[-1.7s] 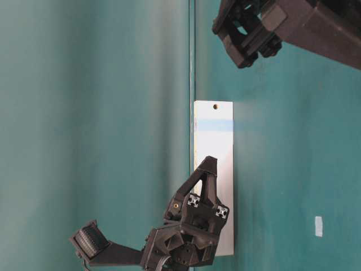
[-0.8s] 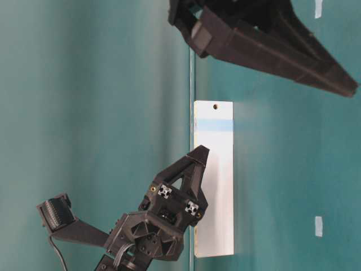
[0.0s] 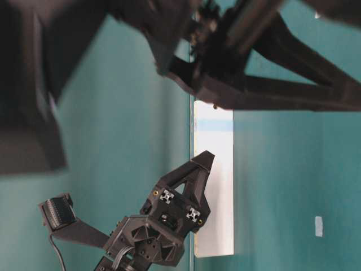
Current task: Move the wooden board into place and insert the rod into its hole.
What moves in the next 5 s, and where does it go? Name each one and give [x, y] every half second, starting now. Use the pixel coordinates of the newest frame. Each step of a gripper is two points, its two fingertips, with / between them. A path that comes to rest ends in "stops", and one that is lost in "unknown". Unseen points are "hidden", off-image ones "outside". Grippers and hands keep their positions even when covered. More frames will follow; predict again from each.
white wooden board with blue stripe: [214, 178] [214, 178] [214, 178] [214, 178] [214, 178] [214, 178] [214, 178] [209, 174] [201, 161] [214, 146] [246, 133]
left gripper: [212, 152]/[207, 152] [212, 156]/[200, 158] [211, 162]/[191, 166] [210, 177]/[188, 177] [216, 186]/[194, 187] [223, 193]/[200, 195] [229, 196]/[210, 198] [226, 192]/[213, 196] [220, 180]/[207, 184] [237, 162]/[224, 167] [272, 151]/[258, 157]

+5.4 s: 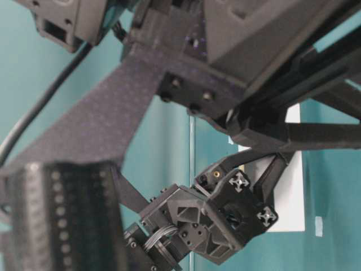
white wooden board with blue stripe: [270, 121] [277, 121] [286, 122] stops
left gripper: [294, 144]/[280, 150] [301, 145]/[287, 151] [308, 147]/[294, 153] [309, 147]/[295, 153] [311, 152]/[297, 158] [314, 155]/[299, 161] [315, 156]/[301, 162] [316, 157]/[301, 162] [317, 158]/[303, 163] [319, 160]/[305, 165] [320, 161]/[306, 166]

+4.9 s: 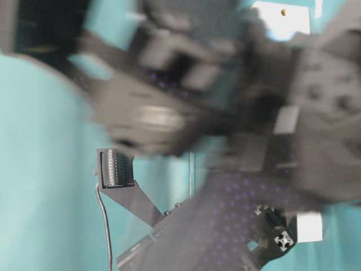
short wooden rod: hidden hidden [321, 124] [224, 89] [186, 60] [168, 39] [175, 13] [211, 33] [240, 37] [247, 44] [249, 43]
right gripper: outside outside [327, 147]/[318, 159] [222, 105]/[214, 113] [181, 71]/[174, 79] [161, 47]/[153, 52] [167, 16]/[159, 23] [204, 39]/[196, 44] [233, 44]/[225, 49] [240, 51]/[232, 56] [243, 51]/[234, 56]

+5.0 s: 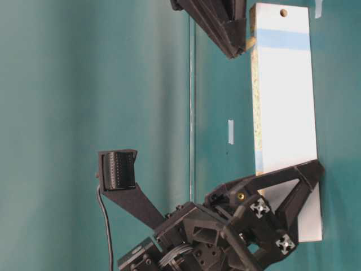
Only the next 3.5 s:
right gripper: [243, 51]/[234, 56] [249, 44]/[239, 50] [252, 41]/[243, 46] [252, 41]/[243, 47] [253, 43]/[245, 49] [264, 32]/[246, 45] [255, 10]/[226, 30] [217, 5]/[192, 23]

